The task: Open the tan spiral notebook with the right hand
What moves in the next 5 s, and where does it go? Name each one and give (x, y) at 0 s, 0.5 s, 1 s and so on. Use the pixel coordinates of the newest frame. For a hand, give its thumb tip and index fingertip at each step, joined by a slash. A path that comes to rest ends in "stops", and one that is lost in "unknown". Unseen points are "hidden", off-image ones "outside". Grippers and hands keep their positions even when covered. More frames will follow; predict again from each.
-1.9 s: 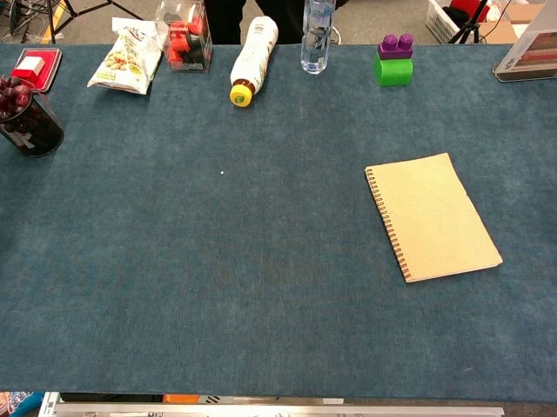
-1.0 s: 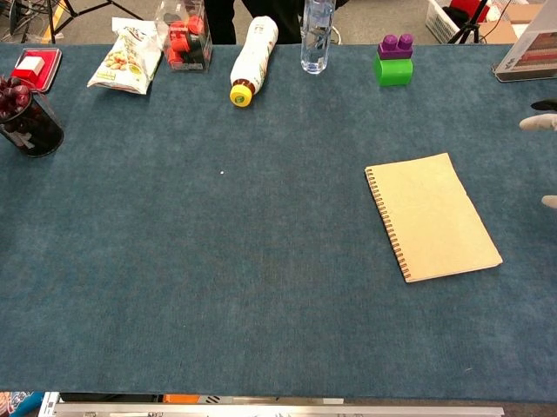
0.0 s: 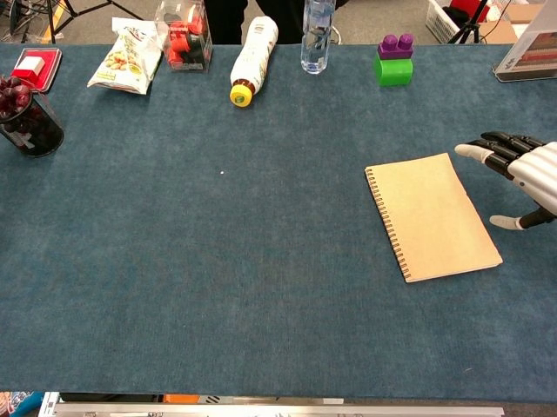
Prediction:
tan spiral notebook: (432, 218) (432, 218) (431, 218) (431, 217) (431, 217) (426, 216) (413, 211) (399, 207) (387, 207) (378, 208) (375, 208)
right robot hand: (491, 219)/(455, 149) (481, 226)/(446, 159) (486, 226)/(450, 159) (488, 228)/(452, 160) (486, 231)/(450, 165) (477, 231)/(441, 167) (464, 224)/(431, 159) (450, 217)/(421, 159) (435, 220)/(405, 181) (425, 224)/(402, 202) (421, 215)/(403, 207)

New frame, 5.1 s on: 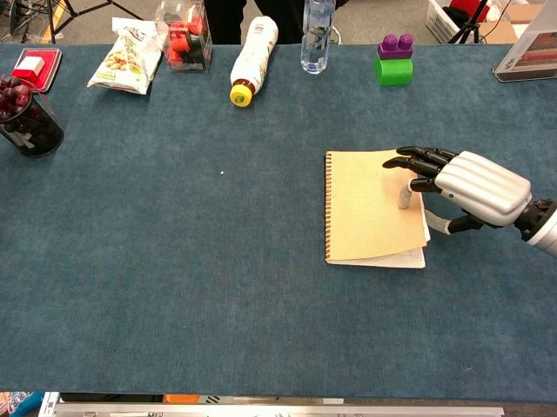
tan spiral notebook: (375, 208) (398, 213) (431, 211) (428, 215) (422, 211) (398, 209) (384, 211) (379, 221) stops
right robot hand: (420, 213)/(403, 207) (445, 211)/(429, 207) (469, 193)/(456, 194) (441, 186)/(433, 195) (414, 185)/(397, 182) (389, 188)/(352, 135) (373, 181)/(343, 121) (349, 181)/(321, 120) (334, 169)/(309, 102) (319, 169)/(292, 101) (344, 150)/(320, 79)

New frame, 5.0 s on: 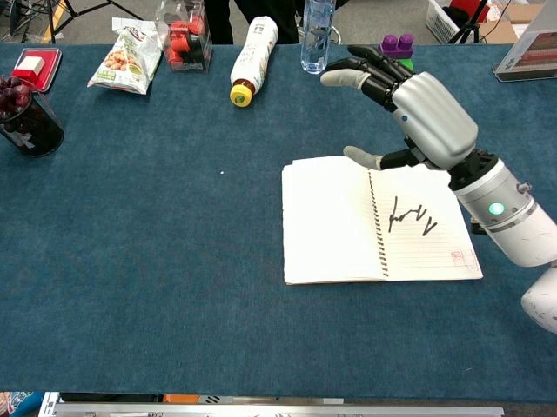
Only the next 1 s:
right robot hand: (344, 150)/(320, 79) (434, 144)/(409, 78) (555, 182)/(554, 112)

